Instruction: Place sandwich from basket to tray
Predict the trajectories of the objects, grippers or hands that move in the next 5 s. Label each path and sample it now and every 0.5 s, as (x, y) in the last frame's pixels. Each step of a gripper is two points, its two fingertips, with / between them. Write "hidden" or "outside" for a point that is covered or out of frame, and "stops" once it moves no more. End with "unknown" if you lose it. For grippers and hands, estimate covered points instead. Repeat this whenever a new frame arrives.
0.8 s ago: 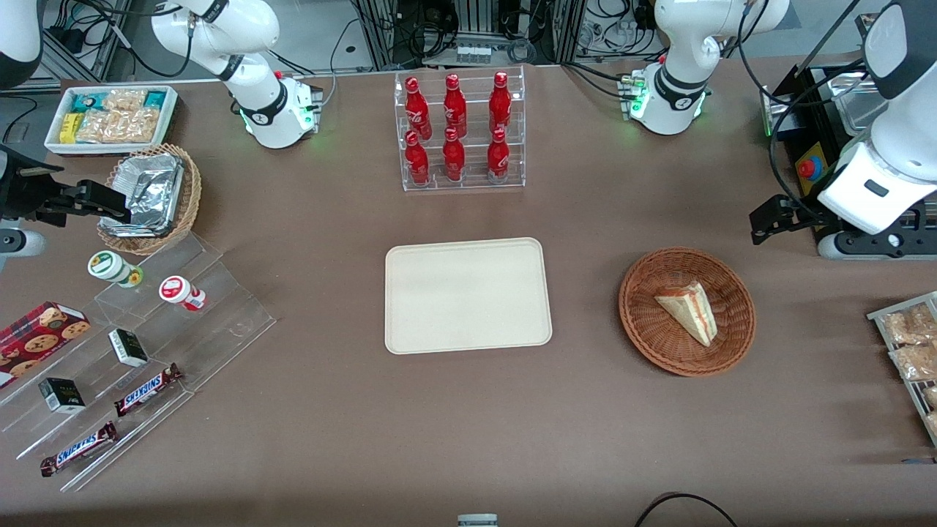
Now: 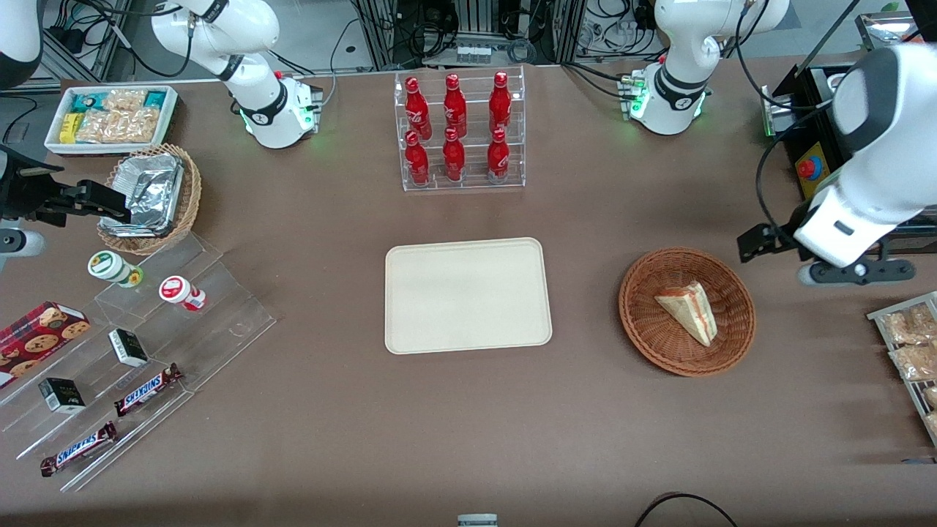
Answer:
triangular sandwich: (690, 312) (690, 312) (690, 312) (690, 312) (690, 312) (690, 311) (697, 304) (655, 298) (572, 295) (488, 292) (476, 293)
gripper: (744, 257)/(798, 254) (710, 287)/(751, 274) (700, 297)/(732, 277) (686, 302)/(716, 281) (675, 310)/(703, 289) (673, 309)/(694, 294) (685, 299)/(695, 293) (667, 275)/(674, 272) (554, 267)/(562, 266) (481, 268)/(488, 267) (458, 267)/(464, 266)

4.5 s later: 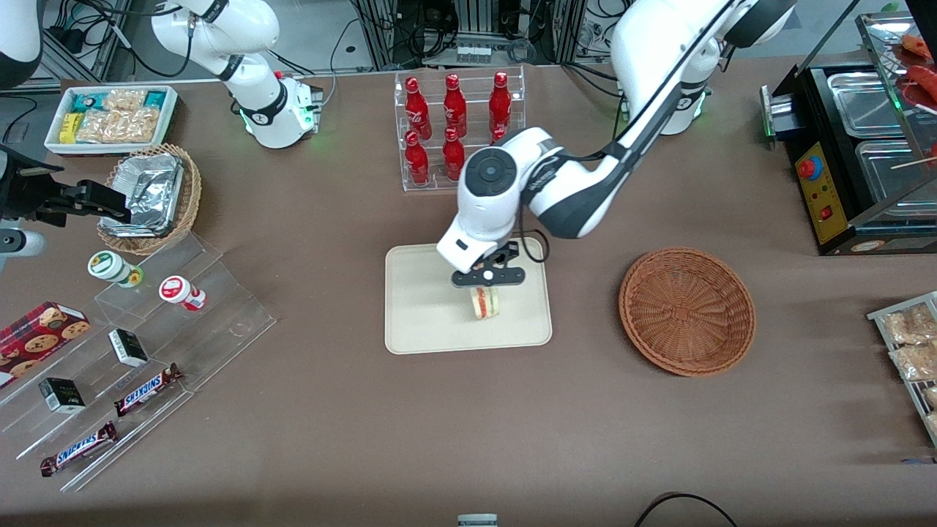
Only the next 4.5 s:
gripper: (478, 268)/(485, 267) (458, 267)/(464, 267) (454, 266)/(461, 266) (461, 279)/(467, 279) (448, 278)/(476, 278) (450, 268)/(492, 264) (533, 268)/(582, 256) (637, 253)/(692, 246) (710, 227)/(766, 225) (736, 213)/(792, 212)

